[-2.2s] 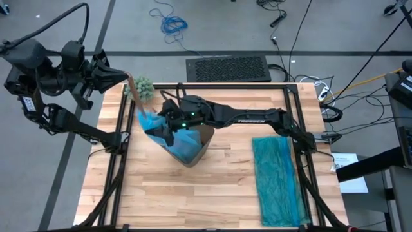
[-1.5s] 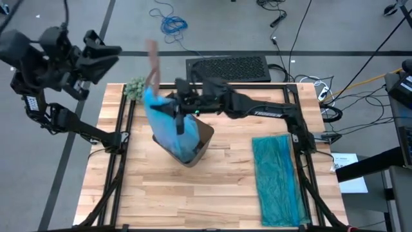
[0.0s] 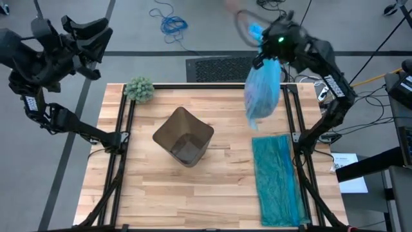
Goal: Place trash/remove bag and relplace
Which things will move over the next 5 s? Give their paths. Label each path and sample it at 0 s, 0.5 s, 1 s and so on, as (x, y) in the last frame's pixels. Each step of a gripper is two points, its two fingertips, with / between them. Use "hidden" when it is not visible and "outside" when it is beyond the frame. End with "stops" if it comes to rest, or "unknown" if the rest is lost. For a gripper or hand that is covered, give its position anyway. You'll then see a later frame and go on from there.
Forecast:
light blue filled trash bag: (262, 81) (263, 75) (263, 88) (263, 94) (263, 93) (264, 92) (264, 92) (264, 90) (264, 95) stops
robot's left gripper: (118, 22)/(122, 30) (134, 24)/(140, 32) (134, 21)/(140, 27) (132, 19)/(138, 25) (132, 20)/(138, 26) (133, 22)/(140, 29) (134, 22)/(140, 28) (134, 22)/(140, 28) (132, 21)/(139, 27) (139, 30)/(141, 32) (140, 31)/(140, 31)
robot's right gripper: (262, 42)/(262, 42) (270, 50)/(270, 50) (264, 73)/(264, 73) (264, 81)/(264, 81) (258, 90)/(258, 90) (256, 90)/(256, 90) (257, 77)/(265, 76) (264, 64)/(273, 62) (266, 101)/(271, 100) (267, 137)/(271, 135) (281, 157)/(290, 153)

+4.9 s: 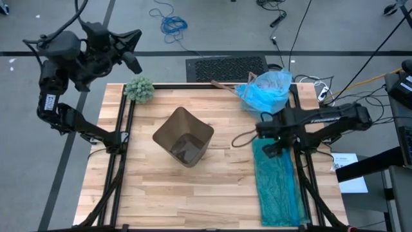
teal empty trash bag: (279, 181) (279, 181) (263, 159) (247, 137) (230, 115) (225, 93) (225, 77) (218, 72) (216, 69) (214, 66) (213, 63)
robot's left gripper: (141, 31)/(141, 31) (141, 31)/(141, 31) (141, 31)/(141, 31) (141, 31)/(142, 32) (165, 45)/(165, 45) (195, 55)/(198, 60) (207, 59)/(211, 68) (207, 57)/(213, 65) (210, 51)/(217, 60) (211, 52)/(216, 57) (193, 46)/(193, 46)
robot's right gripper: (280, 156)/(287, 152) (279, 153)/(288, 148) (266, 150)/(269, 150) (234, 126)/(234, 126) (235, 59)/(235, 59) (216, 41)/(216, 41) (216, 36)/(216, 36) (215, 36)/(215, 36) (203, 38)/(203, 38) (206, 35)/(206, 35) (213, 38)/(213, 38)

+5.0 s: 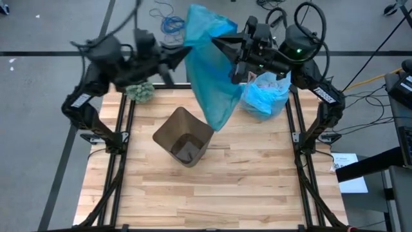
teal empty trash bag: (213, 63) (203, 83) (194, 103) (187, 111) (184, 107) (183, 107) (189, 103) (193, 106) (198, 110) (189, 106) (191, 103)
robot's left gripper: (193, 46)/(193, 46) (180, 58)/(180, 58) (178, 72)/(178, 72) (172, 71)/(172, 71) (169, 69)/(169, 69) (167, 65)/(167, 65) (160, 63)/(160, 63) (161, 64)/(161, 64) (163, 60)/(163, 60) (165, 61)/(165, 61) (165, 66)/(165, 66)
robot's right gripper: (213, 38)/(213, 38) (214, 64)/(213, 60) (182, 81)/(182, 81) (187, 73)/(187, 73) (169, 76)/(169, 76) (172, 91)/(172, 91) (193, 96)/(193, 96) (194, 103)/(194, 103) (195, 110)/(195, 110) (167, 104)/(167, 104) (176, 103)/(176, 103)

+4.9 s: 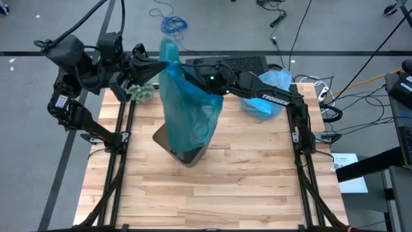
teal empty trash bag: (189, 103) (201, 104) (181, 113) (184, 112) (183, 114) (182, 117) (180, 120) (189, 113) (198, 106) (195, 109) (189, 113)
robot's left gripper: (165, 63)/(165, 63) (164, 72)/(164, 72) (159, 78)/(159, 78) (157, 85)/(157, 85) (159, 76)/(159, 76) (164, 81)/(164, 81) (165, 79)/(165, 79) (167, 87)/(167, 87) (169, 97)/(169, 97) (165, 110)/(165, 110) (161, 117)/(161, 117)
robot's right gripper: (174, 105)/(174, 105) (169, 104)/(169, 104) (171, 122)/(171, 122) (171, 122)/(171, 122) (166, 130)/(166, 130) (177, 120)/(177, 120) (173, 137)/(173, 137) (188, 116)/(188, 116) (189, 119)/(189, 119) (184, 125)/(184, 125) (178, 136)/(178, 136)

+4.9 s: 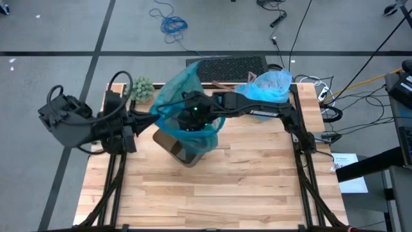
teal empty trash bag: (190, 113) (187, 113) (182, 115) (180, 116) (181, 115) (180, 113) (183, 116) (183, 114) (184, 112) (187, 110) (190, 113)
robot's left gripper: (161, 115)/(161, 115) (160, 117)/(160, 117) (158, 118)/(158, 118) (161, 124)/(161, 124) stops
robot's right gripper: (179, 135)/(179, 135) (170, 134)/(170, 134) (166, 138)/(166, 138) (168, 140)/(168, 140) (165, 135)/(164, 127) (164, 134)/(163, 124) (164, 133)/(163, 123) (168, 127)/(169, 116) (171, 135)/(170, 127) (189, 115)/(189, 104) (188, 119)/(186, 109)

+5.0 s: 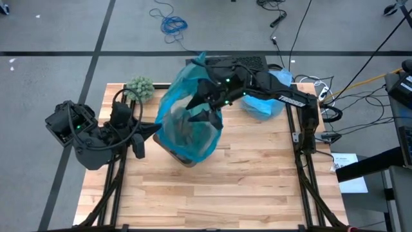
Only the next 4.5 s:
teal empty trash bag: (190, 113) (194, 106) (192, 110) (186, 114) (181, 113) (181, 110) (185, 113) (185, 118) (184, 117) (186, 111)
robot's left gripper: (161, 126)/(161, 126) (158, 123)/(158, 123) (151, 112)/(151, 112) (150, 108)/(150, 108) (150, 108)/(150, 108) (148, 104)/(148, 104) (146, 96)/(146, 96) stops
robot's right gripper: (188, 119)/(186, 109) (197, 105)/(195, 93) (197, 107)/(193, 96) (197, 102)/(194, 92) (192, 94)/(193, 84) (189, 91)/(189, 90) (201, 100)/(201, 100) (198, 116)/(198, 116) (200, 124)/(198, 120) (208, 115)/(202, 106)

